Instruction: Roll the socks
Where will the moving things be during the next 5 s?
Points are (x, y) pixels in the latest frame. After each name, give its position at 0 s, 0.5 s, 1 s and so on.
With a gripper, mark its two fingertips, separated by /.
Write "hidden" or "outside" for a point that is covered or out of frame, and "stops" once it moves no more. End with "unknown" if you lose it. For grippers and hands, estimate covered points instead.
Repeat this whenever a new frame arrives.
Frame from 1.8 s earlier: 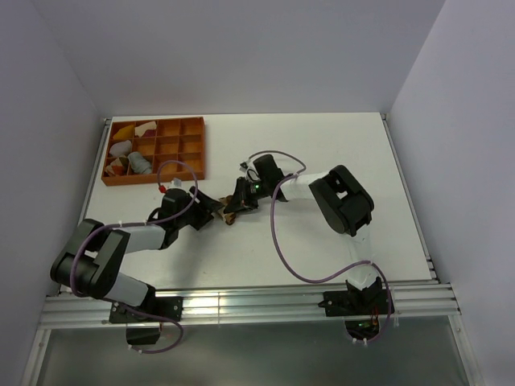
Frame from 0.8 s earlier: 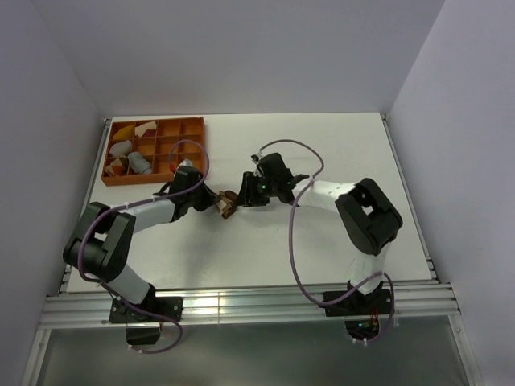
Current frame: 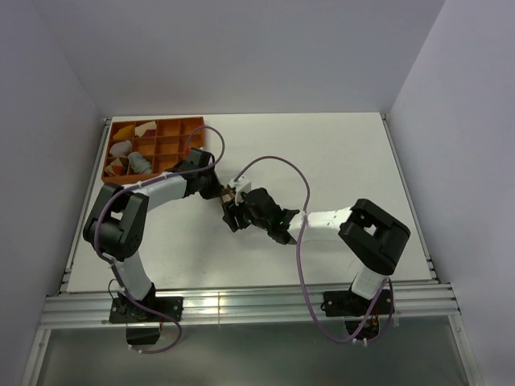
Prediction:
robot's left gripper: (225, 194)/(225, 194) (226, 194)/(227, 194) (227, 195)/(228, 194) (227, 195)/(228, 194) (220, 202)/(231, 195) (206, 204)/(219, 194) (215, 211)/(226, 200) (218, 207)/(227, 196) (220, 205)/(229, 194) (221, 203)/(232, 191) (224, 201)/(233, 191)
robot's right gripper: (224, 217)/(236, 207) (221, 212)/(234, 201) (220, 211)/(232, 200) (228, 203)/(229, 202) stops

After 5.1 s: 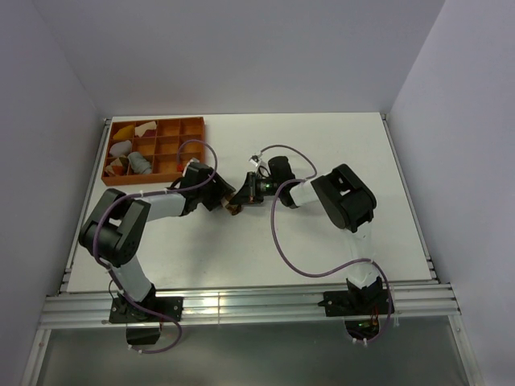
brown and cream argyle sock: (231, 205) (231, 206) (231, 207) (233, 207) (234, 208) hidden hidden hidden hidden (171, 167) (171, 167)
robot's left gripper: (223, 202)/(234, 191) (220, 203)/(235, 190) (219, 203)/(231, 193) (226, 200)/(229, 197) (216, 201)/(220, 198) (168, 160)/(172, 157) (151, 150)/(155, 146) (153, 153)/(157, 151) (158, 157)/(162, 154) (159, 161)/(163, 158) (164, 167)/(168, 164)
robot's right gripper: (231, 203)/(231, 203) (231, 204)/(231, 204) (232, 204)/(232, 204) (233, 205)/(233, 205) (238, 191)/(247, 191) (254, 191)/(265, 188) (257, 193)/(268, 190) (257, 195)/(268, 192) (256, 196)/(266, 193) (244, 188)/(254, 187) (240, 191)/(251, 190)

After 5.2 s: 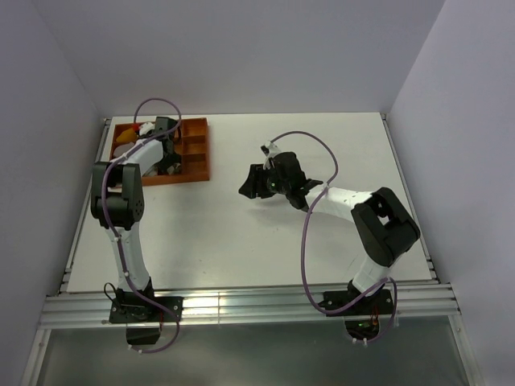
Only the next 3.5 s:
robot's left gripper: (166, 169)/(170, 166) (166, 168)/(170, 166) (165, 170)/(175, 163) (158, 166)/(173, 156) (167, 165)/(172, 161) (167, 170)/(175, 164) (126, 127)/(147, 111) (36, 161)/(68, 136)
robot's right gripper: (240, 190)/(250, 189) (239, 190)/(249, 188) (238, 191)/(248, 189) (238, 192)/(247, 190) (238, 192)/(247, 190) (242, 190)/(252, 188) (294, 138)/(317, 136) (401, 152)/(434, 164)

